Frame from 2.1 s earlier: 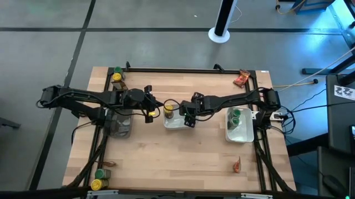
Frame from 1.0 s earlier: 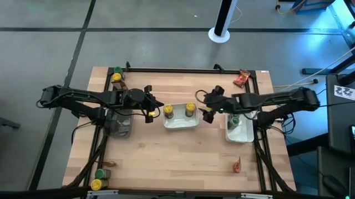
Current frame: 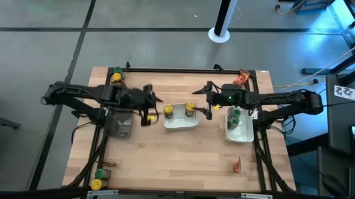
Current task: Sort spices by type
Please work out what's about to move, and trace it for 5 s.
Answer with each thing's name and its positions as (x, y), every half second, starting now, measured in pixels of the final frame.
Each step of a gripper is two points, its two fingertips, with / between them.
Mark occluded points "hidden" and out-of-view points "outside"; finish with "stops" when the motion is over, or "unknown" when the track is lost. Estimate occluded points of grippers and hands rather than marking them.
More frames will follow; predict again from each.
robot's left gripper: (163, 103)/(163, 114) (145, 128)/(146, 139) (123, 148)/(130, 156) (108, 165)/(116, 173) (102, 171)/(110, 178) (98, 172)/(106, 179) (96, 171)/(104, 179) (97, 169)/(105, 176) (94, 169)/(101, 177) (97, 168)/(104, 176) (97, 169)/(103, 177)
robot's right gripper: (191, 108)/(192, 94) (191, 114)/(190, 100) (192, 124)/(189, 108) (193, 129)/(188, 114) stops

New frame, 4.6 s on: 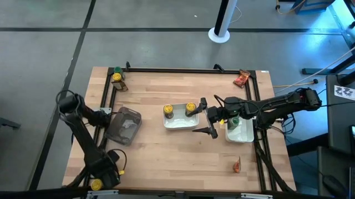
robot's left gripper: (97, 169)/(104, 177) (97, 170)/(103, 177) (99, 169)/(103, 175) (105, 169)/(109, 175) (116, 167)/(120, 173) (131, 156)/(135, 162) (145, 145)/(148, 151) (157, 139)/(159, 146) (162, 140)/(163, 146) (164, 139)/(164, 143) (168, 139)/(168, 146)
robot's right gripper: (191, 131)/(187, 116) (191, 131)/(187, 116) (191, 131)/(187, 116) (192, 131)/(187, 116) (192, 131)/(187, 116) (192, 131)/(187, 116) (193, 133)/(188, 119) (189, 144)/(187, 132) (179, 146)/(179, 143) stops

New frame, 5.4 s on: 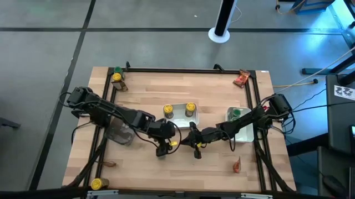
green-capped spice jar: (161, 154) (160, 154) (160, 154) (160, 153) (161, 151) (165, 149) (174, 147) (190, 147) hidden hidden (199, 140)
robot's left gripper: (171, 138)/(172, 147) (164, 144)/(163, 154) (162, 146)/(161, 156) (162, 146)/(162, 156) (164, 146)/(164, 153) (168, 143)/(168, 151) (175, 140)/(175, 148) (193, 143)/(193, 151) (203, 136)/(203, 144) (203, 136)/(203, 145) (200, 132)/(200, 142)
robot's right gripper: (180, 144)/(179, 143) (180, 144)/(180, 143) (180, 144)/(180, 143) (180, 144)/(180, 143) (180, 144)/(180, 144) (183, 145)/(183, 145) (195, 151)/(195, 151) (200, 155)/(200, 154) (206, 155)/(206, 154) stops

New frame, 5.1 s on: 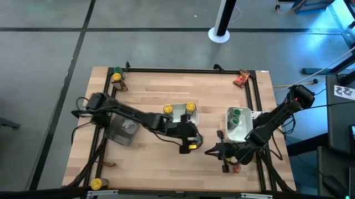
green-capped spice jar: (199, 140) (199, 140) (199, 140) (199, 140) (199, 140) (199, 140) (203, 138) (215, 135) (228, 132) (234, 130) (234, 130)
robot's left gripper: (197, 131)/(197, 141) (167, 126)/(167, 136) (162, 117)/(162, 127) (160, 121)/(160, 131) (161, 121)/(161, 131) (163, 116)/(163, 126) stops
robot's right gripper: (205, 154)/(205, 153) (199, 148)/(199, 142) (197, 139)/(200, 126) (195, 142)/(199, 129) (195, 145)/(199, 132) (196, 143)/(198, 134) (197, 141)/(199, 134) (214, 136)/(216, 129) (226, 132)/(229, 126) (230, 129)/(234, 124) (235, 127)/(239, 123)

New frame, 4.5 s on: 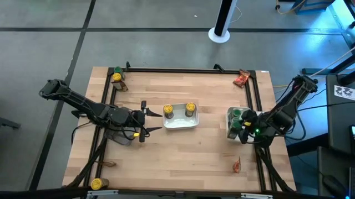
robot's left gripper: (162, 117)/(162, 127) (162, 117)/(162, 127) (162, 117)/(162, 127) (162, 117)/(162, 127) (162, 117)/(162, 127) (162, 117)/(162, 127) (162, 117)/(162, 127) (162, 117)/(162, 127) (162, 118)/(161, 128) (159, 127)/(157, 138) (156, 133)/(153, 143)
robot's right gripper: (231, 129)/(234, 124) (235, 127)/(239, 123) (234, 129)/(239, 124) (229, 131)/(233, 125) (227, 133)/(232, 128) (225, 133)/(230, 127) (226, 135)/(232, 127) (226, 134)/(233, 125) (212, 129)/(219, 119) (202, 122)/(209, 111) (199, 114)/(206, 104)

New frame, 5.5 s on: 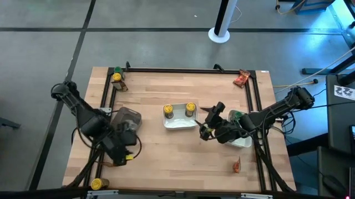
robot's left gripper: (134, 142)/(133, 153) (116, 154)/(115, 165) (107, 154)/(107, 164) (108, 158)/(107, 167) (106, 161)/(105, 162) (112, 163)/(112, 163) (124, 146)/(124, 146) (132, 125)/(132, 125) (127, 119)/(127, 119) (130, 119)/(130, 119) (132, 120)/(132, 120)
robot's right gripper: (194, 120)/(201, 109) (193, 128)/(197, 116) stops

